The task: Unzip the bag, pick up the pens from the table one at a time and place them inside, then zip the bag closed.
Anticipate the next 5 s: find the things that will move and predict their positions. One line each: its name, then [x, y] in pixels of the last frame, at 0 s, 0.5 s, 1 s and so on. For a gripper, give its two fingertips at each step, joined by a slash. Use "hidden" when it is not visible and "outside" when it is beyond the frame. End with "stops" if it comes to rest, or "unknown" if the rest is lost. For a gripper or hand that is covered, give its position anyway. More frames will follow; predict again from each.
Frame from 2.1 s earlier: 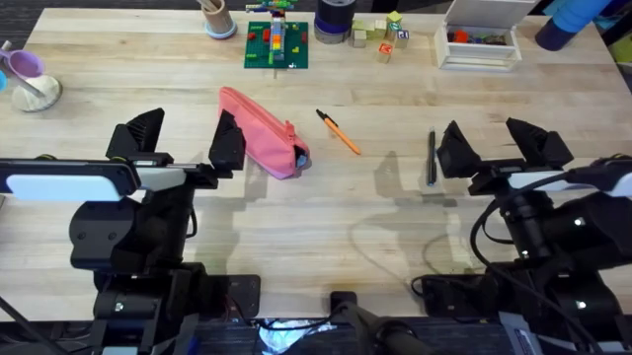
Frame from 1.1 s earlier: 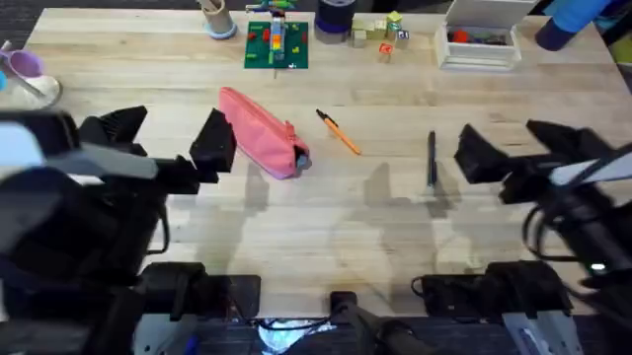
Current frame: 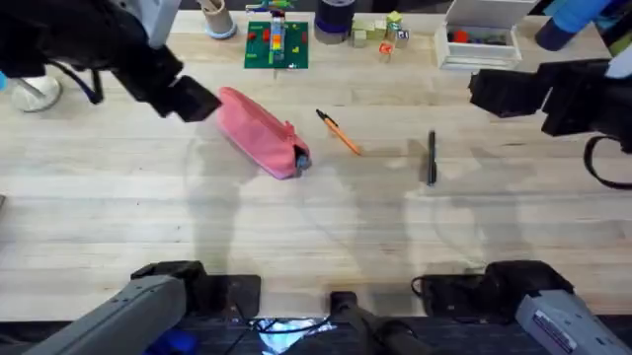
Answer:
robot's left gripper: [166, 39]/[210, 90] [160, 48]/[193, 102] [180, 53]/[205, 105] [203, 44]/[214, 98] [217, 53]/[222, 102] [232, 61]/[233, 107] [236, 80]/[236, 105] [237, 97]/[237, 97] stops
robot's right gripper: [478, 76]/[538, 72] [478, 76]/[538, 72] [478, 76]/[538, 72] [477, 78]/[536, 75] [474, 87]/[532, 84] [474, 87]/[532, 84] [474, 87]/[532, 84] [474, 87]/[533, 84] [478, 76]/[528, 89] [393, 73]/[438, 75] [333, 73]/[378, 75]

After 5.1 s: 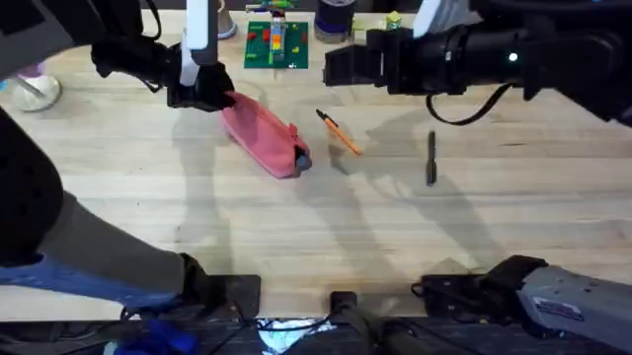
robot's right gripper: [330, 75]/[375, 77] [322, 74]/[368, 84] [315, 80]/[360, 91] [288, 101]/[331, 108] [277, 118]/[318, 125] [284, 122]/[309, 129] [288, 125]/[299, 129] [293, 127]/[294, 127] [293, 124]/[293, 124] [290, 109]/[290, 109] [281, 100]/[281, 100]

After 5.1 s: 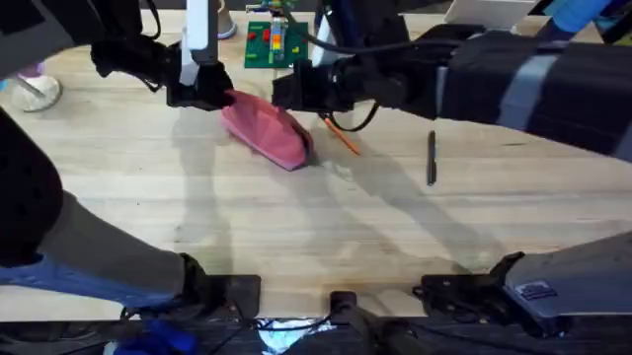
robot's left gripper: [237, 96]/[237, 96] [237, 96]/[237, 96] [237, 96]/[237, 96] [233, 95]/[233, 95] [234, 95]/[234, 95] [235, 95]/[235, 95] [237, 80]/[237, 110] [239, 75]/[240, 119] [213, 66]/[219, 121] [173, 80]/[194, 139] [170, 78]/[193, 137]
robot's right gripper: [278, 99]/[278, 99] [263, 91]/[263, 91] [238, 81]/[238, 81] [220, 77]/[220, 77] [224, 77]/[237, 78] [257, 62]/[299, 64] [282, 70]/[326, 63] [283, 81]/[325, 67] [268, 83]/[311, 59] [267, 85]/[309, 60] [275, 58]/[276, 58]

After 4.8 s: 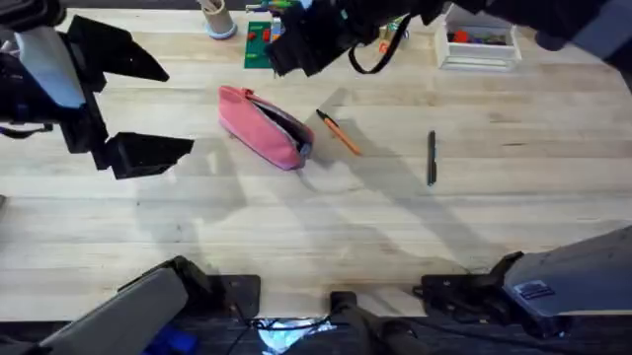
robot's right gripper: [277, 62]/[278, 61] [274, 63]/[274, 63] [267, 100]/[267, 100] [268, 118]/[268, 118] [269, 124]/[269, 124] [252, 137]/[284, 114] [254, 138]/[285, 115] [268, 114]/[304, 90] [321, 60]/[367, 36] [404, 35]/[460, 20] [426, 83]/[481, 80]

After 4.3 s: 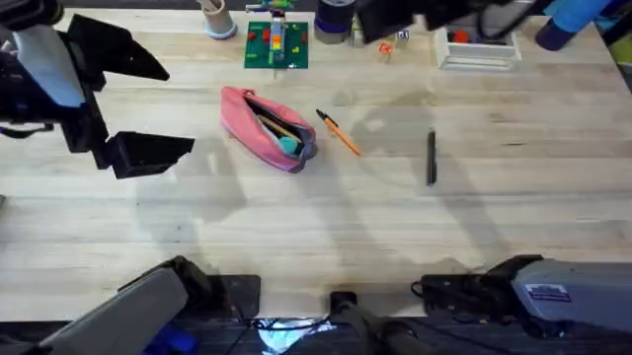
black pen: [432, 158] [432, 158] [432, 158] [432, 158] [432, 158] [432, 158] [432, 156] [430, 130] [393, 99] [331, 106] [314, 104]
robot's right gripper: [370, 28]/[424, 6] [421, 65]/[476, 54] [432, 94]/[486, 101] [442, 102]/[489, 118] [422, 121]/[465, 132] [412, 135]/[453, 143] [436, 138]/[437, 138] [435, 122]/[435, 122] [398, 69]/[398, 69] [324, 74]/[324, 74] [302, 71]/[303, 71]

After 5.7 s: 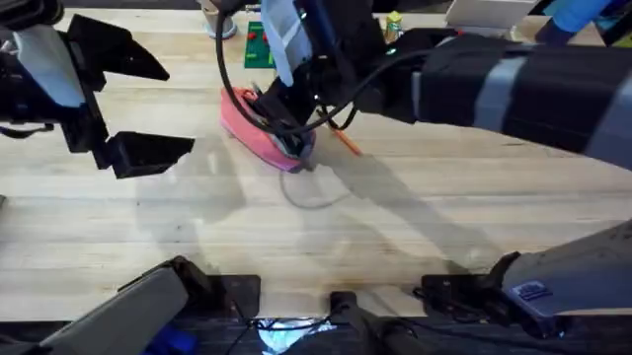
robot's right gripper: [261, 96]/[261, 96] [264, 110]/[264, 110] [261, 113]/[261, 113] [248, 128]/[272, 97] [246, 128]/[272, 95] [267, 102]/[299, 65] [311, 126]/[342, 94] [328, 125]/[362, 94] [328, 152]/[356, 126] [331, 149]/[353, 129] [343, 136]/[343, 136]

